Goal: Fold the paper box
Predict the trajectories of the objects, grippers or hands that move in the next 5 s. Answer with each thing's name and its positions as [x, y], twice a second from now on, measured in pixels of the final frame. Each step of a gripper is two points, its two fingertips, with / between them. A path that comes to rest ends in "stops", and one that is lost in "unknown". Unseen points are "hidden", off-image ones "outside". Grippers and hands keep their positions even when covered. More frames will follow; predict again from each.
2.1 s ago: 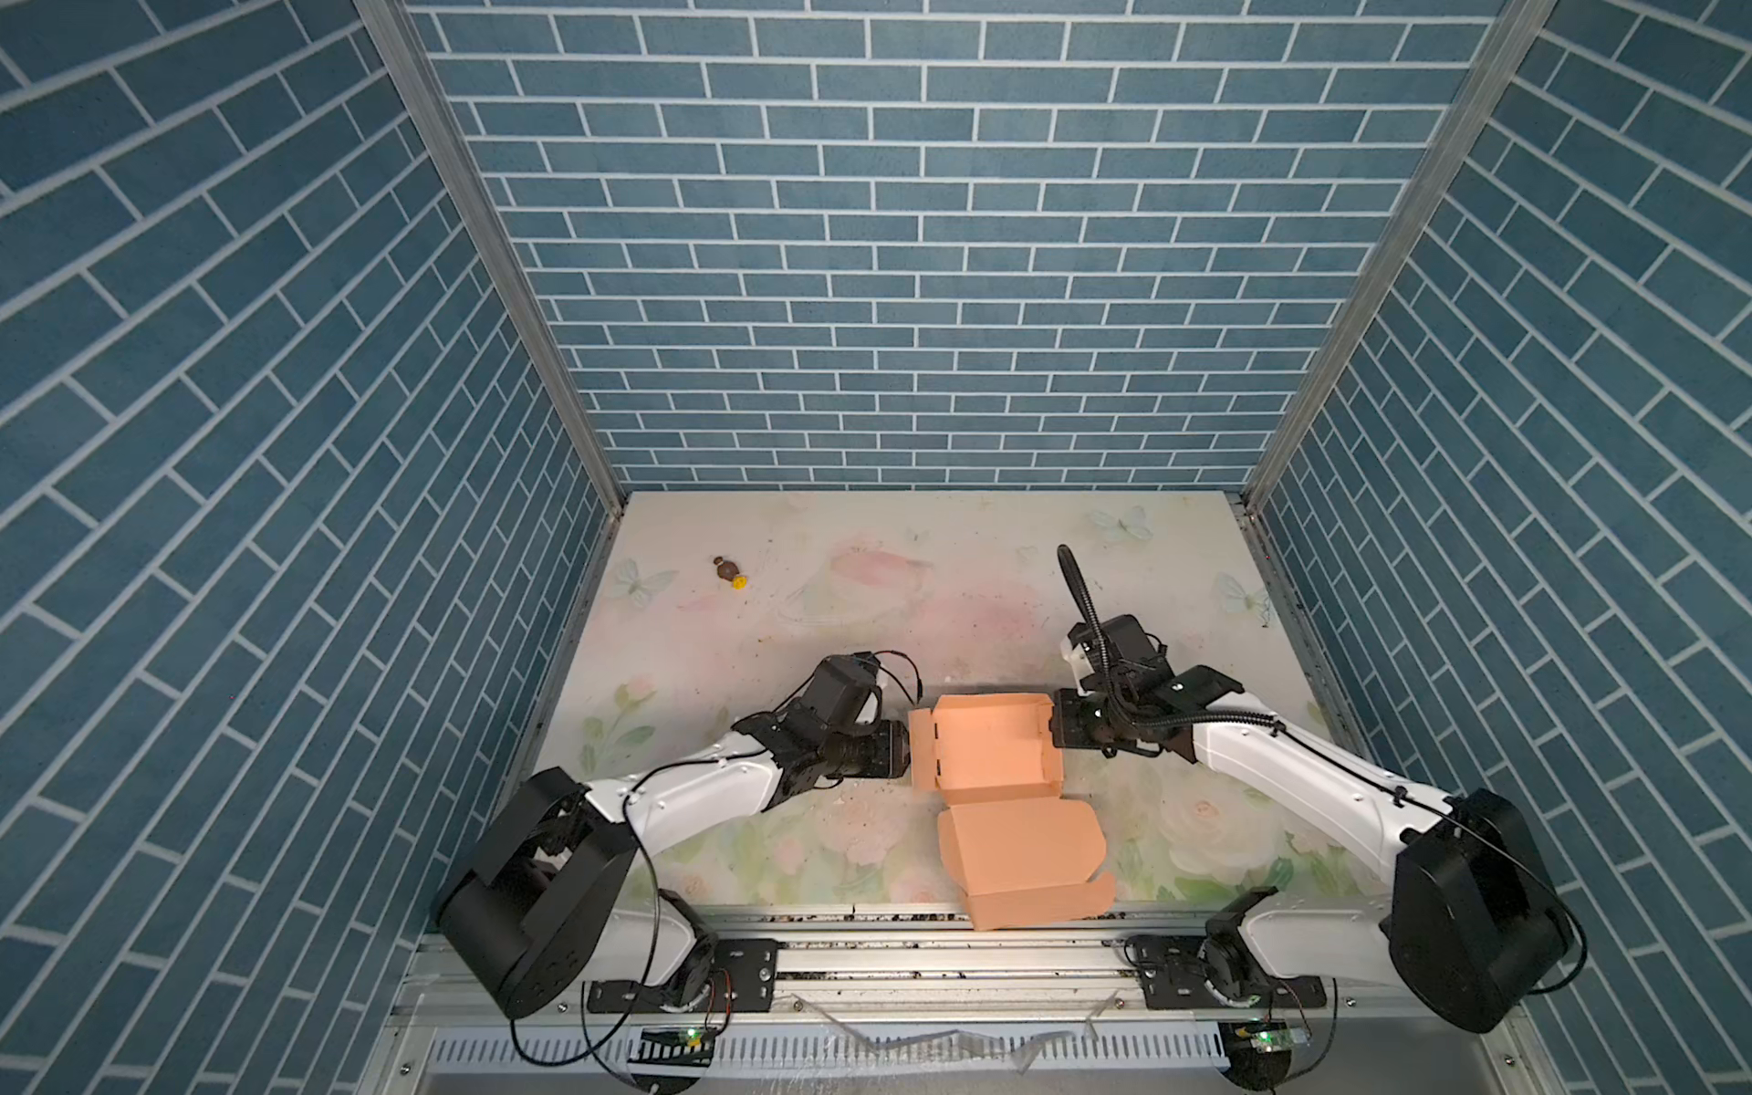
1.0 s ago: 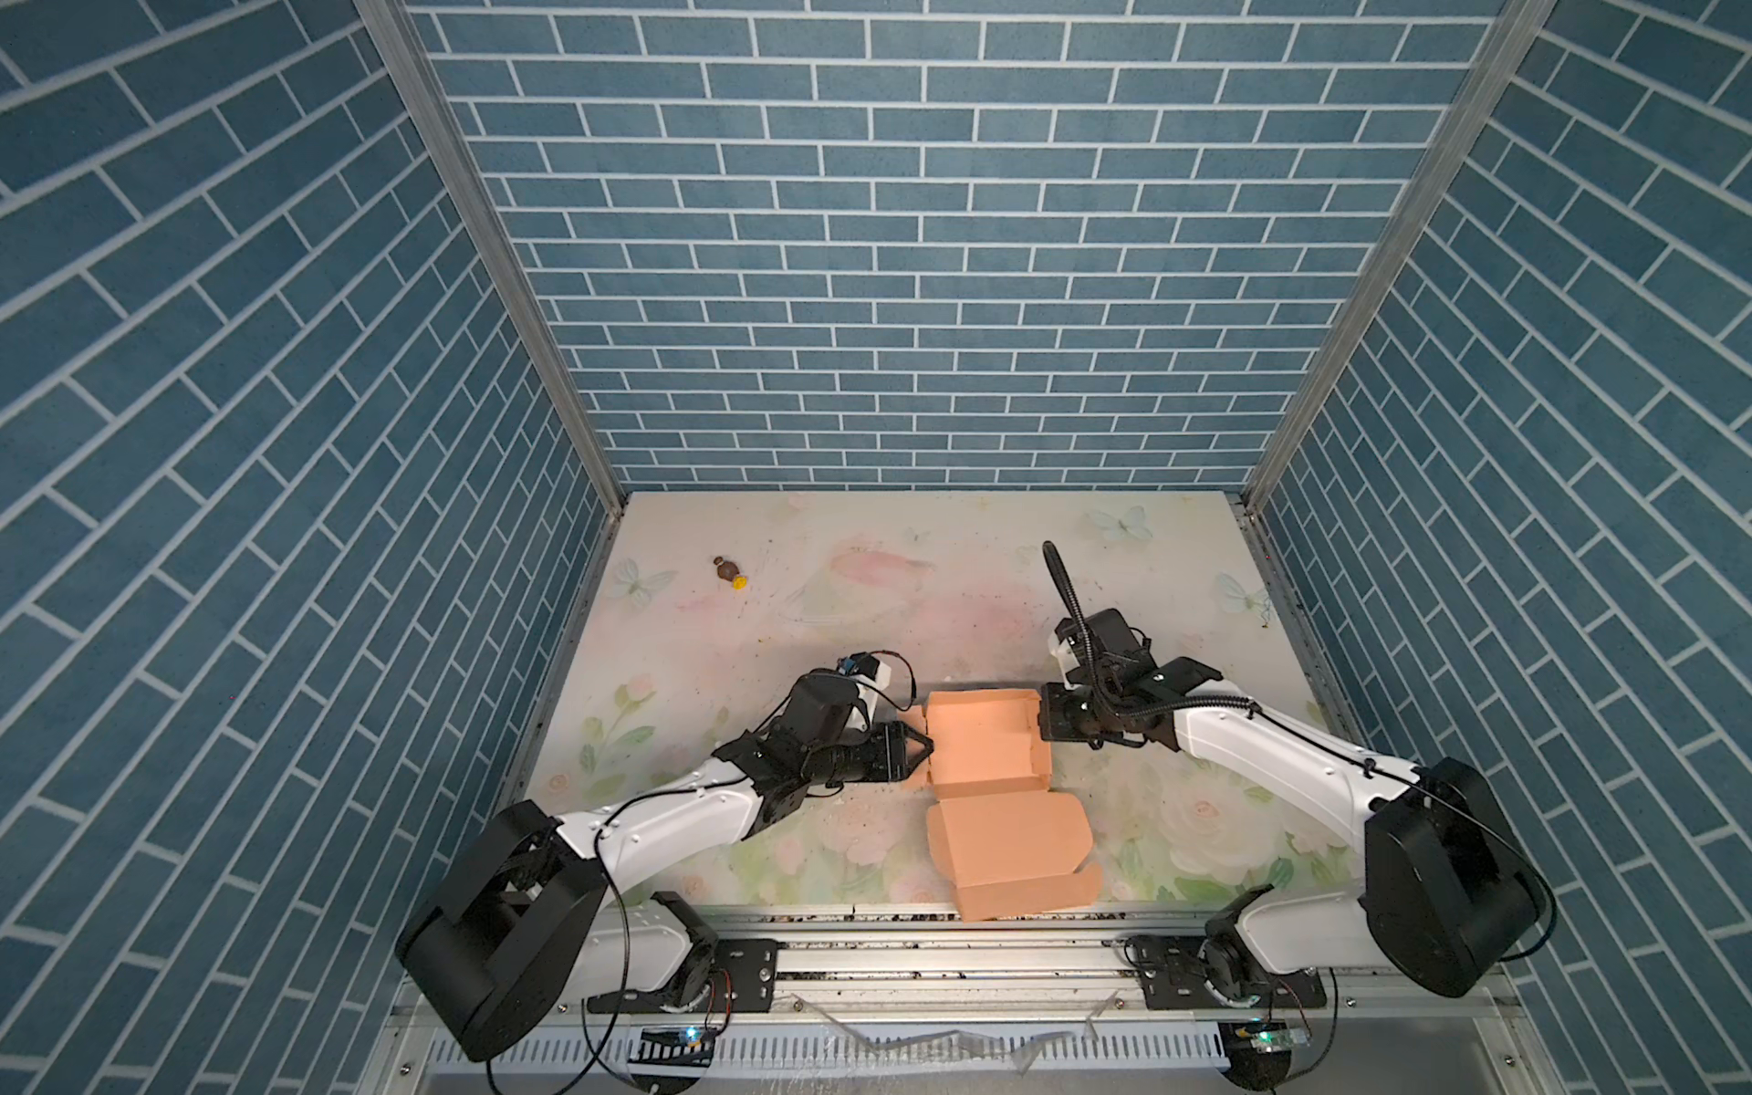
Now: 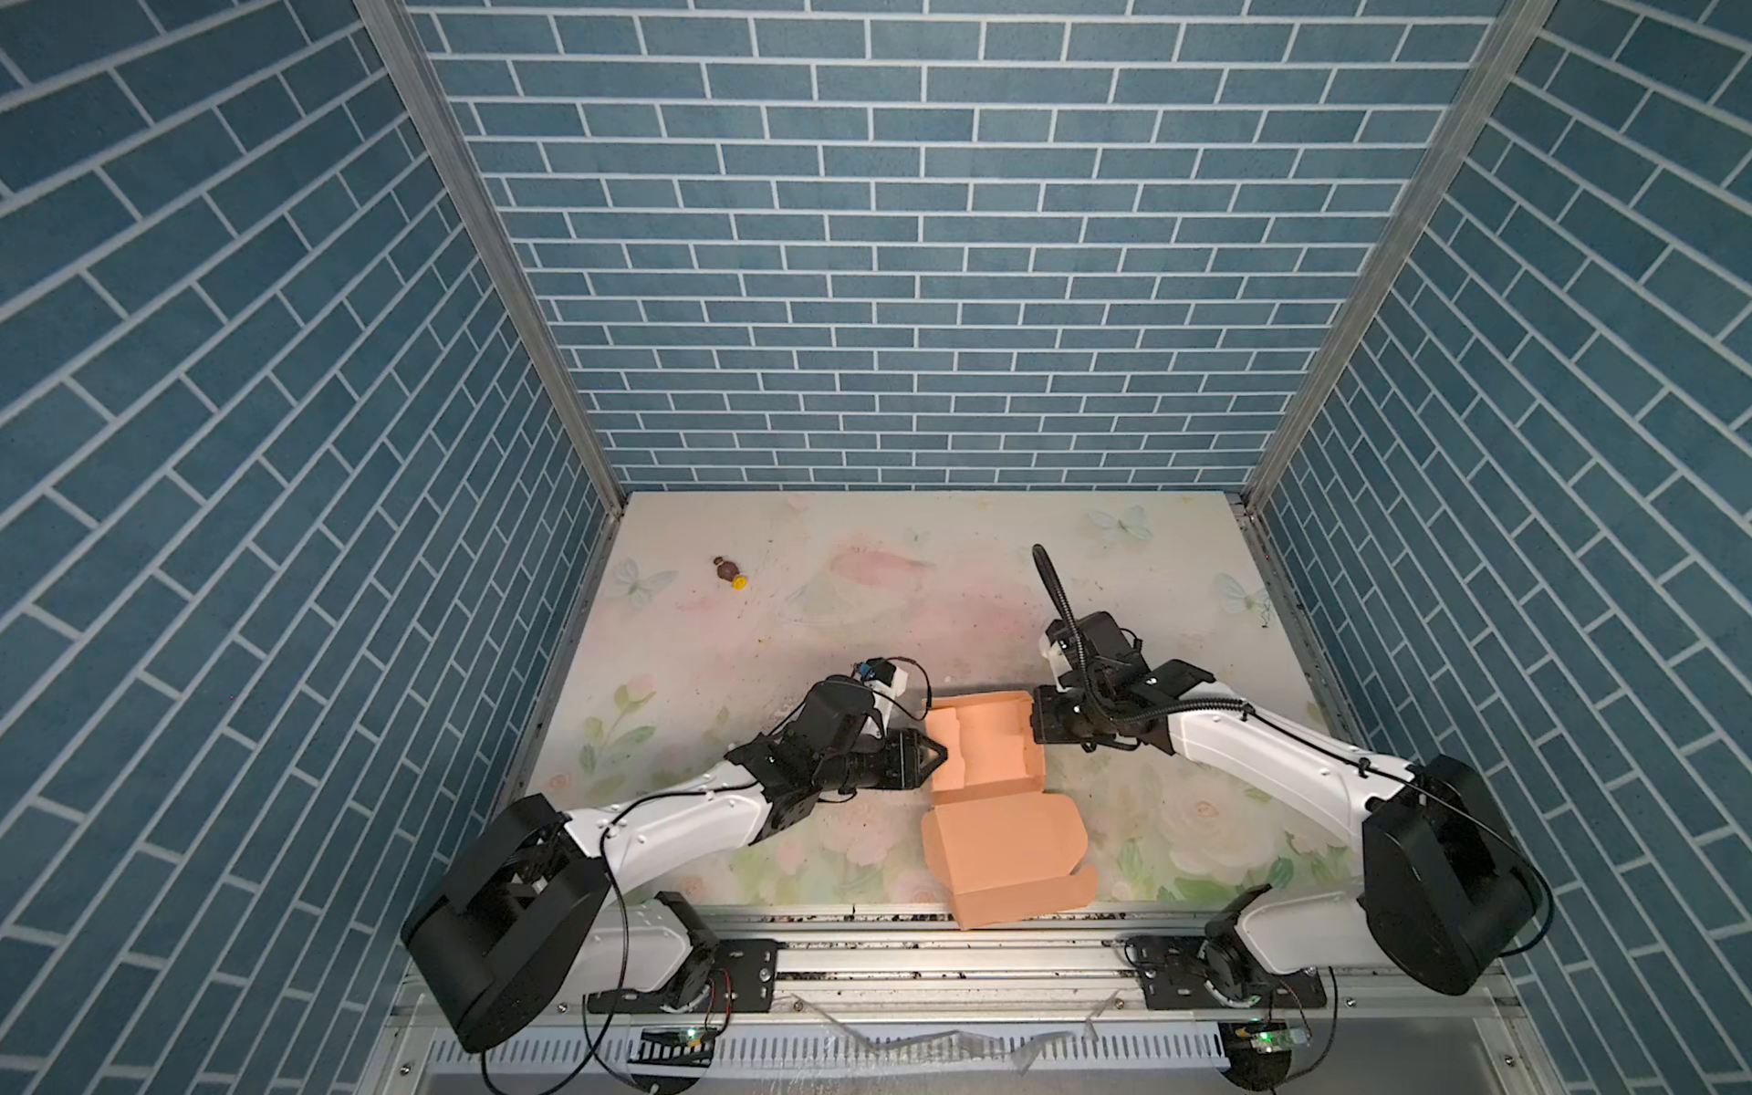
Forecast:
orange paper box: [999, 810] [997, 809] [994, 809] [991, 810] [983, 810] [973, 812] stops
robot's left gripper: [926, 755]/[947, 755] [924, 753]/[949, 757] [913, 765]/[938, 770] [907, 764]/[935, 769] [899, 772]/[928, 778] [882, 776]/[913, 782] [882, 779]/[914, 786] [882, 772]/[914, 779] [895, 763]/[923, 769] stops

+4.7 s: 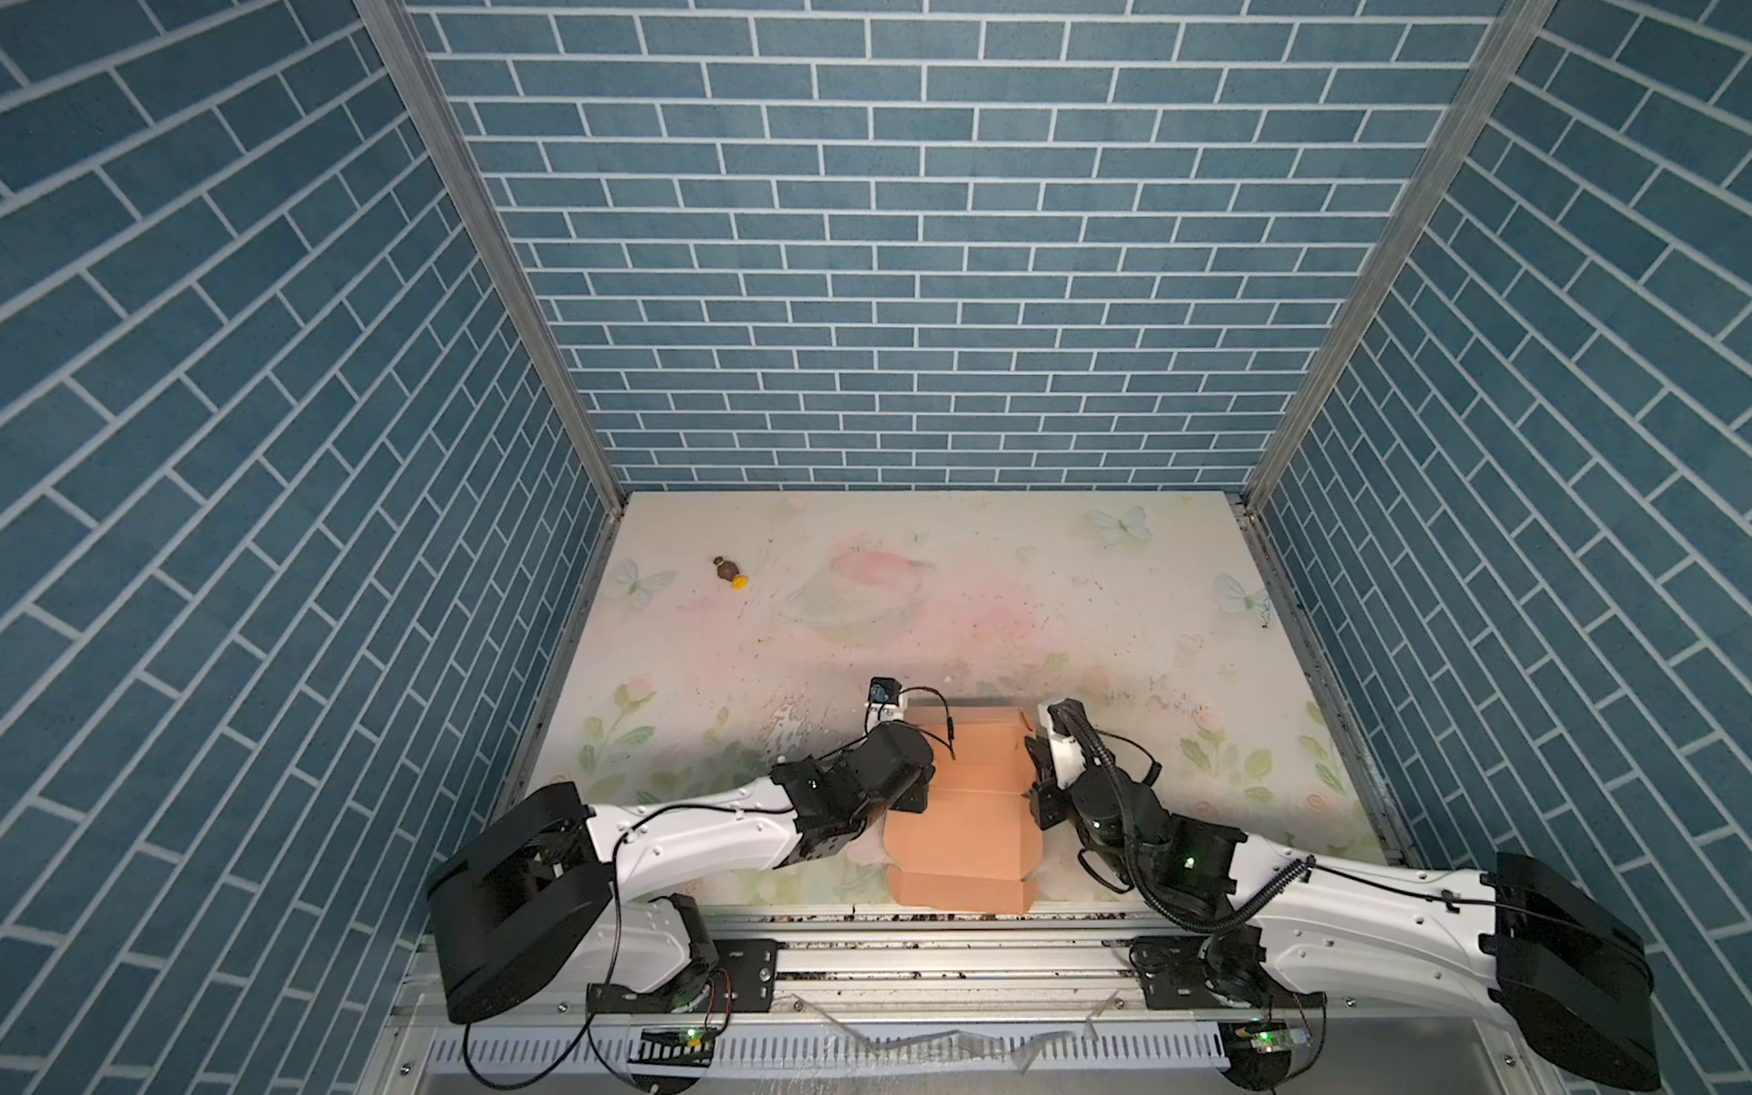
orange paper box: [964, 813] [969, 816] [974, 818] [977, 823] stops
robot's left gripper: [905, 756]/[920, 758] [900, 750]/[934, 756] [914, 744]/[936, 749] [910, 745]/[940, 751] [910, 753]/[949, 767] [887, 766]/[926, 784] [841, 768]/[878, 778] [869, 796]/[898, 809] [907, 789]/[928, 806] [918, 787]/[940, 805] [906, 772]/[933, 786]

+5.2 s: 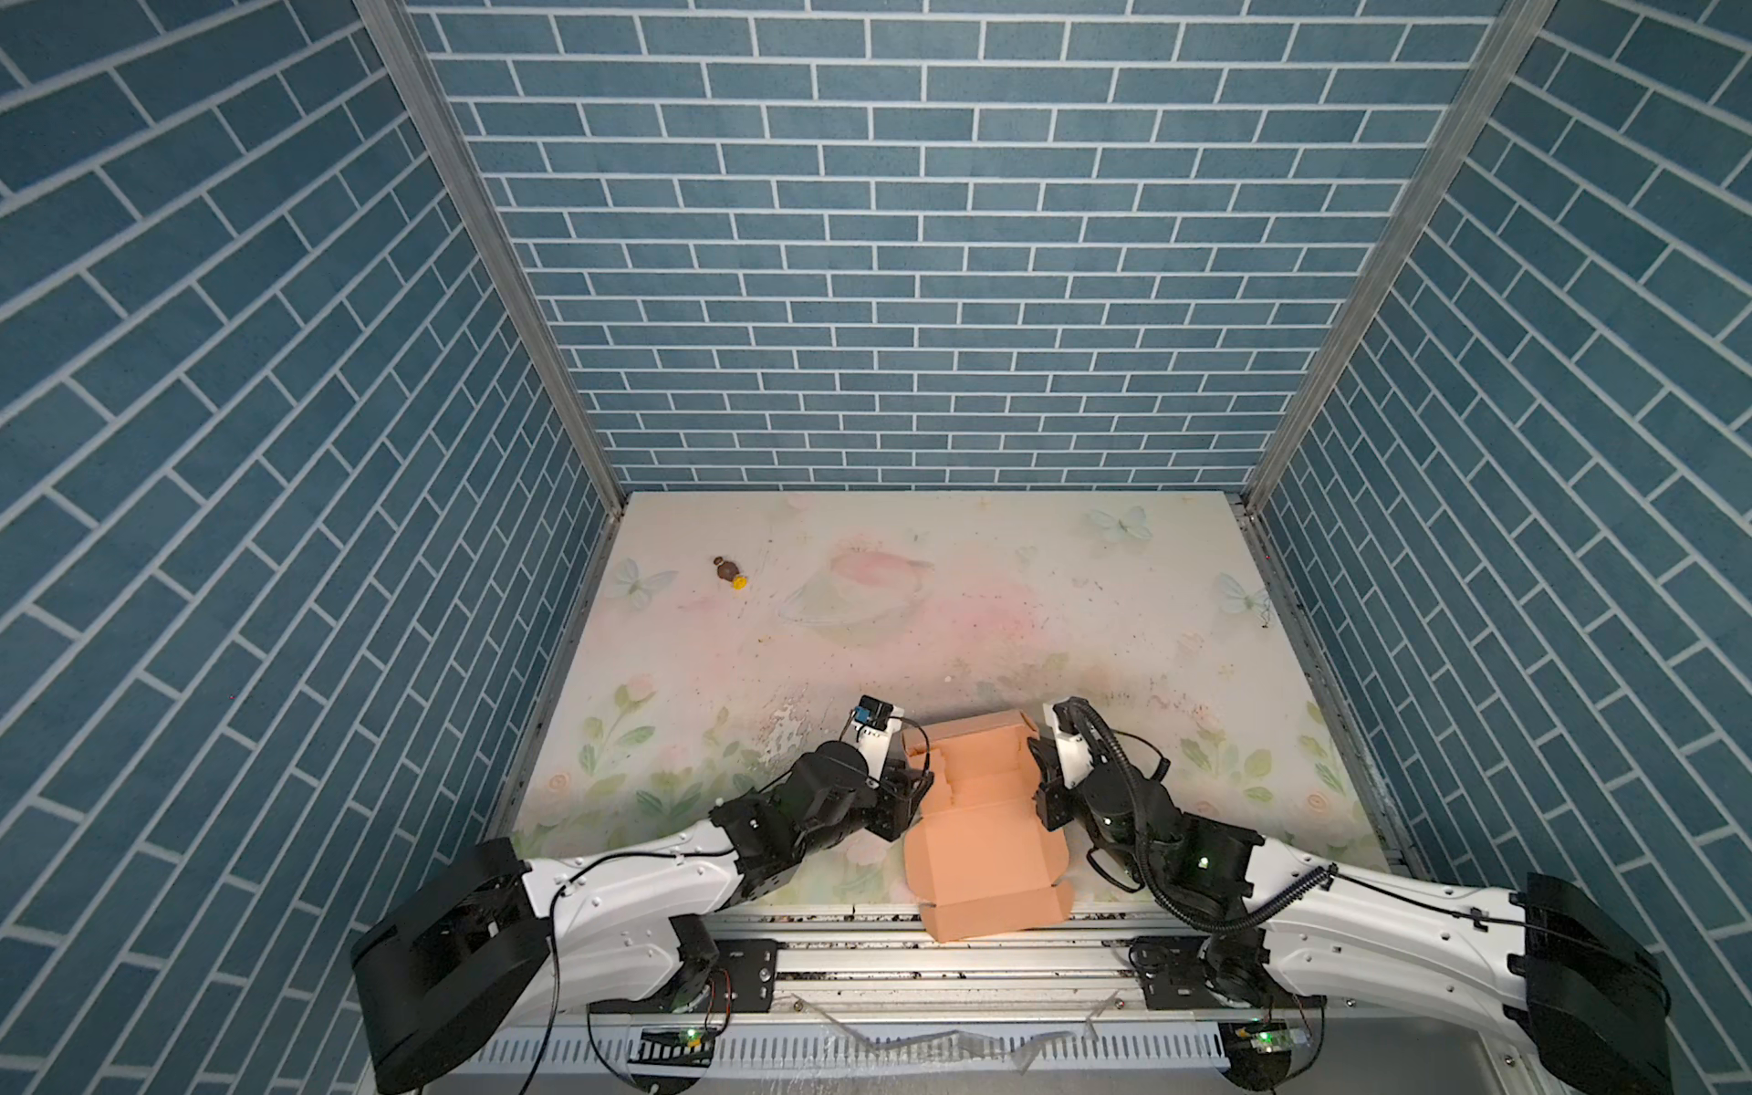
robot's left gripper: [907, 767]/[932, 779] [916, 774]/[930, 778] [917, 769]/[925, 771] [904, 766]/[906, 766] [896, 762]/[898, 762] stops

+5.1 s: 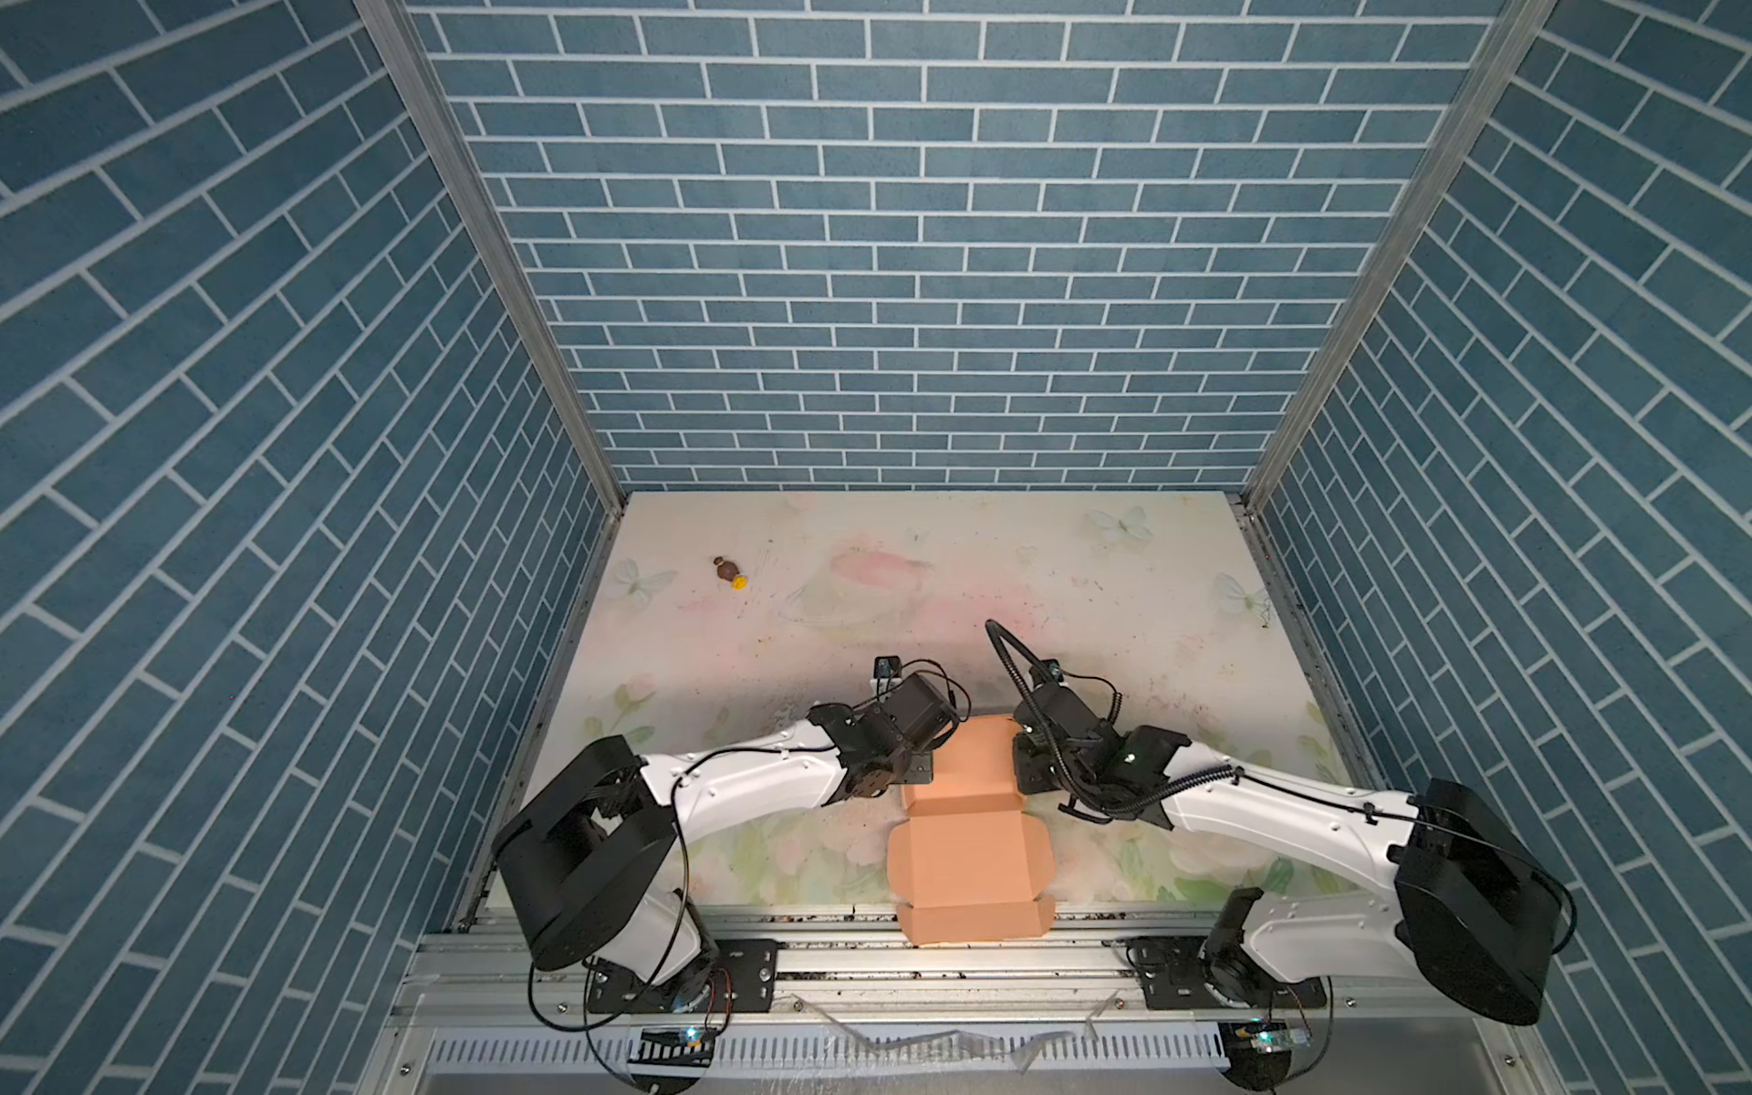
robot's left gripper: [904, 752]/[906, 752] [905, 751]/[908, 751] [911, 752]/[913, 752] [918, 749]/[920, 749] [919, 751]/[921, 751] [916, 755]/[918, 755] [919, 754]/[922, 754] [922, 753]/[924, 753] [904, 757]/[926, 759] [909, 766]/[946, 769] [916, 776]/[947, 779]

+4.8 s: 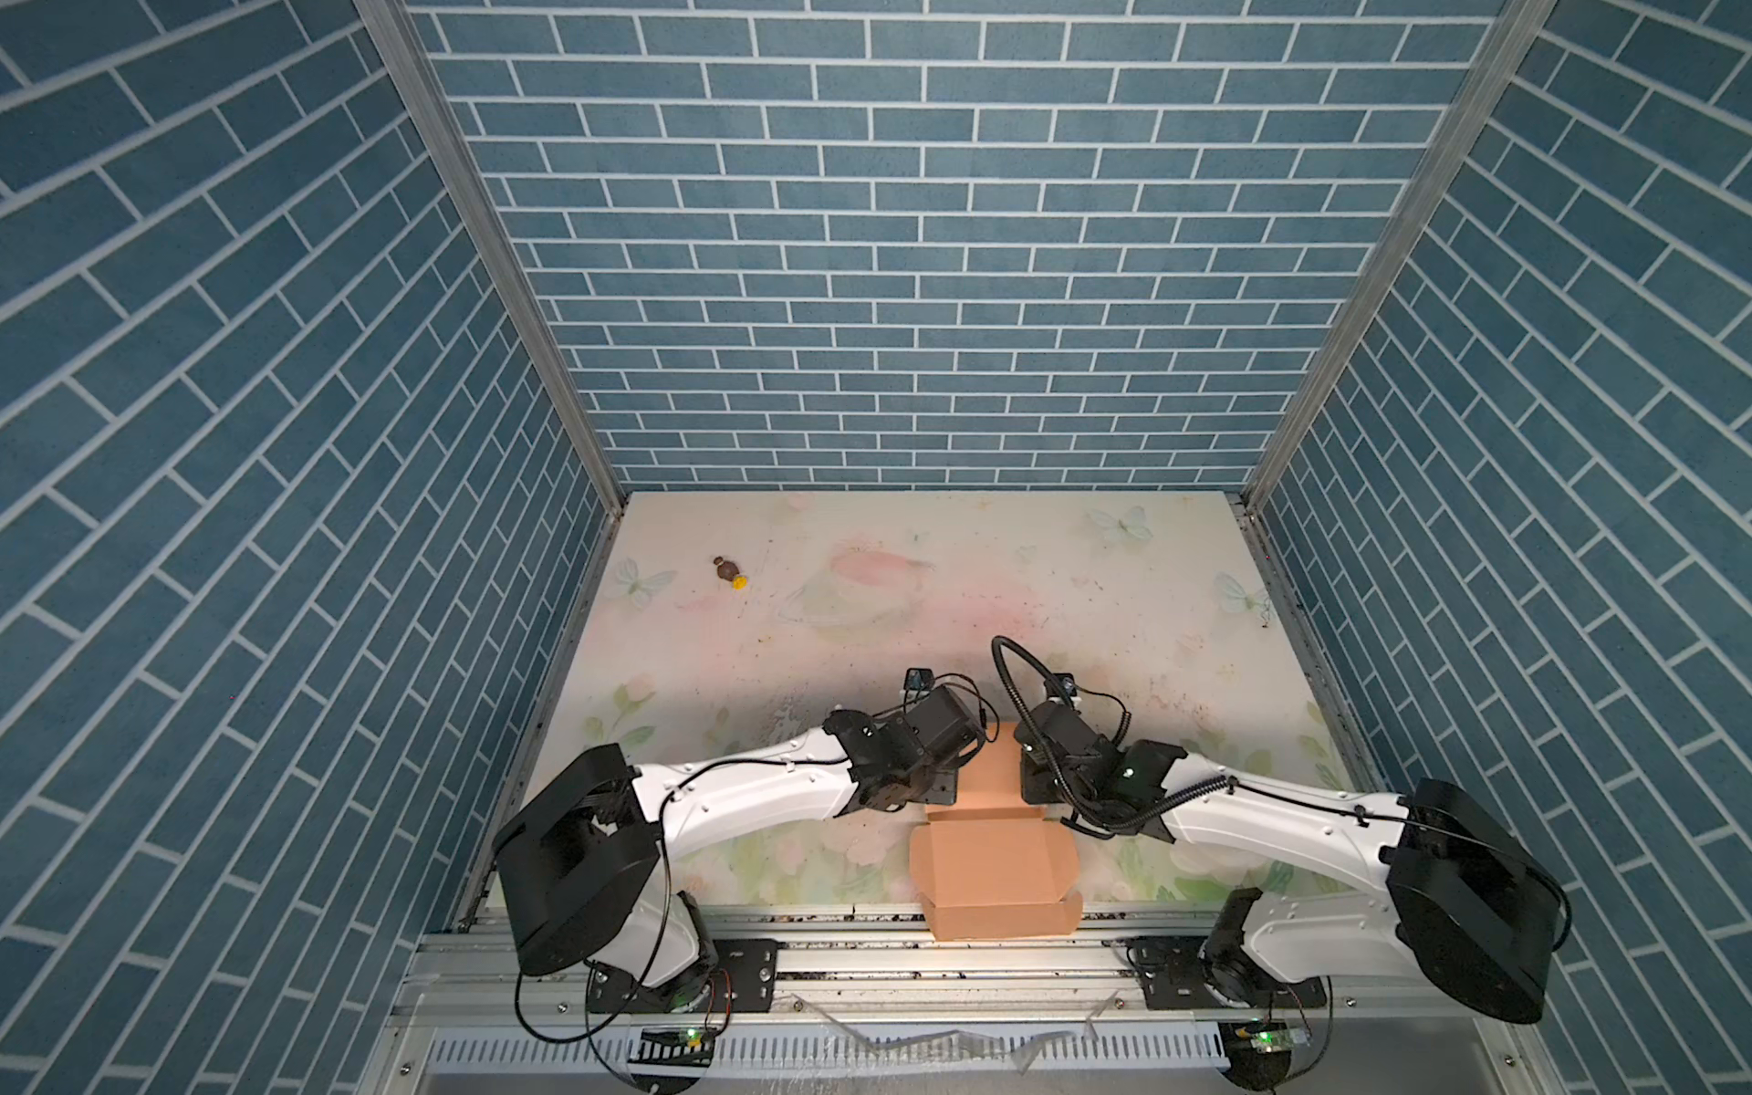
robot's left gripper: [914, 770]/[950, 773] [913, 784]/[932, 785] [922, 771]/[925, 771] [920, 770]/[922, 771] [910, 771]/[929, 776] [913, 757]/[953, 764] [900, 758]/[924, 761] [919, 773]/[930, 775] [922, 773]/[924, 774] [914, 767]/[916, 768] [909, 764]/[911, 765]

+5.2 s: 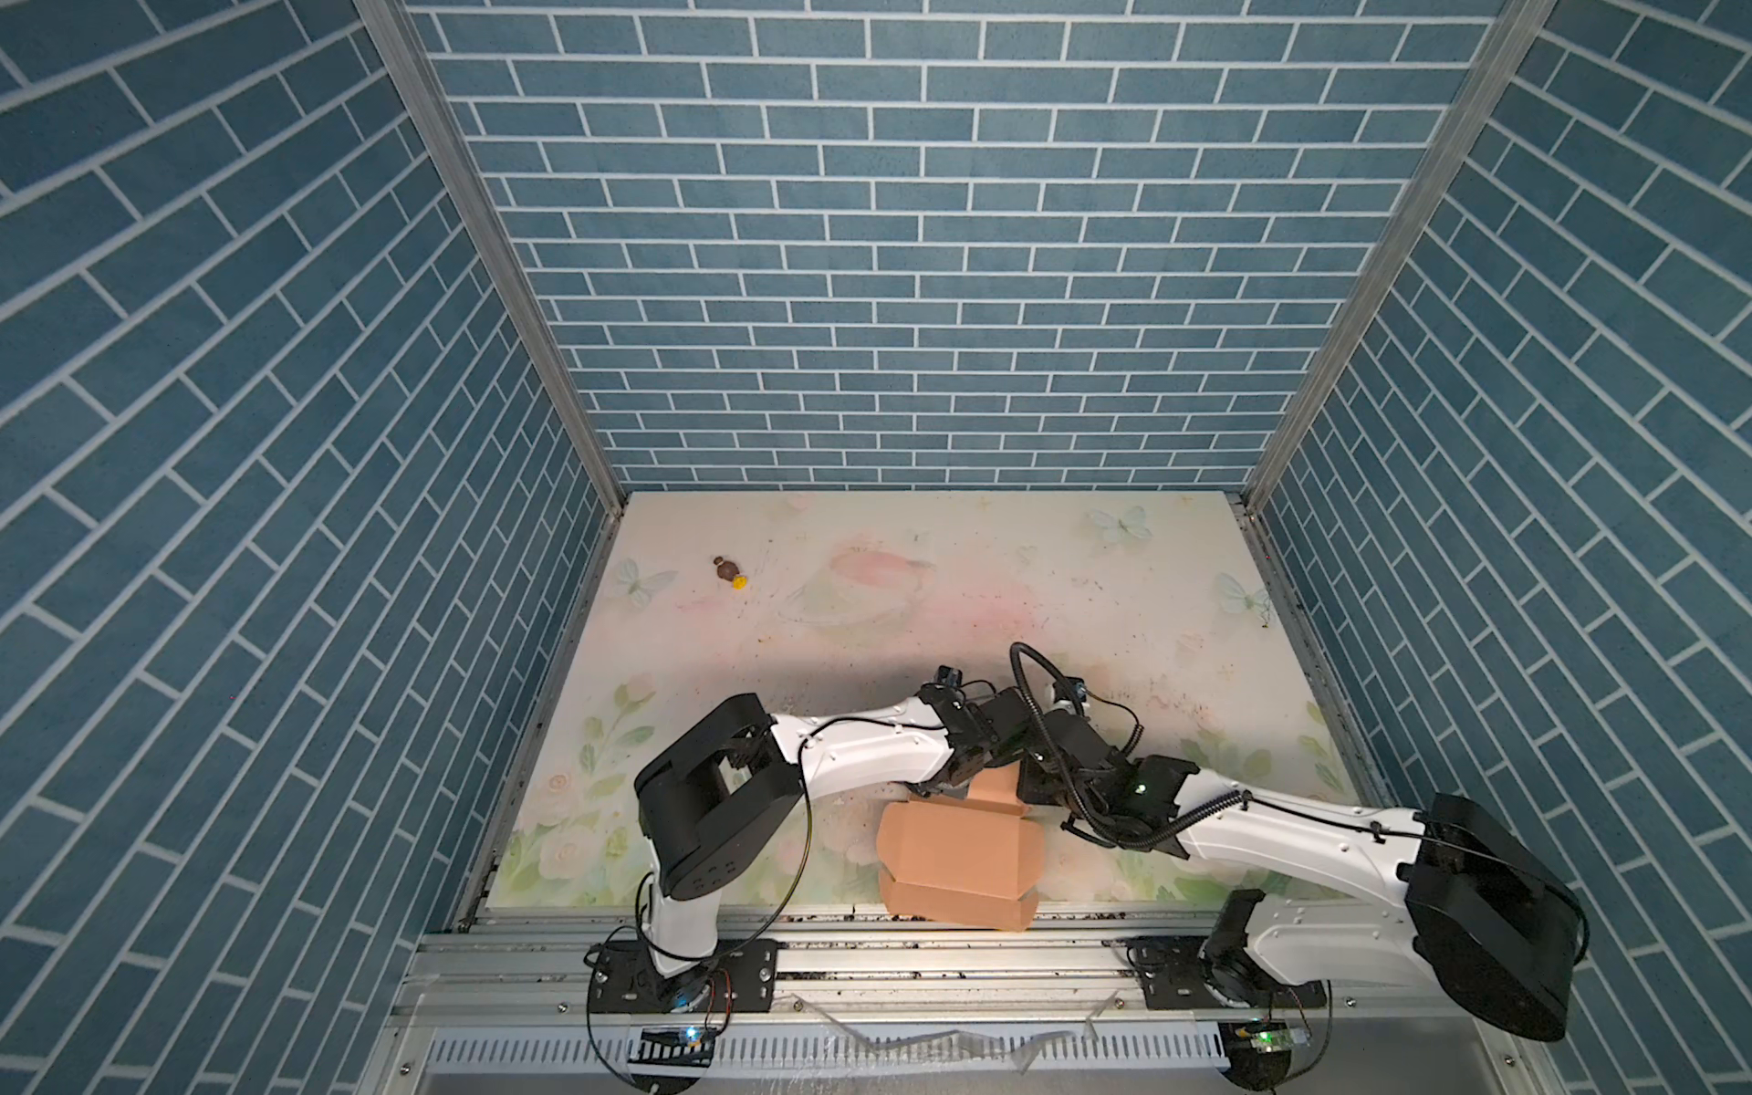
robot's left gripper: [915, 764]/[917, 765] [910, 780]/[937, 786] [882, 748]/[924, 750] [900, 751]/[931, 754] [913, 751]/[927, 753] [908, 745]/[910, 745] [911, 744]/[914, 744] [907, 753]/[944, 759] [860, 726]/[904, 731] [886, 722]/[916, 735] [906, 736]/[921, 746]
robot's right gripper: [1030, 758]/[1032, 759] [1042, 758]/[1043, 758] [1036, 756]/[1037, 756] [1024, 757]/[1026, 757] [1024, 757]/[1025, 757] [1022, 755]/[1023, 755] [1022, 757]/[1023, 757] [1022, 756]/[1023, 757] [1004, 749]/[1006, 749] [986, 751]/[987, 751] [983, 753]/[984, 753]

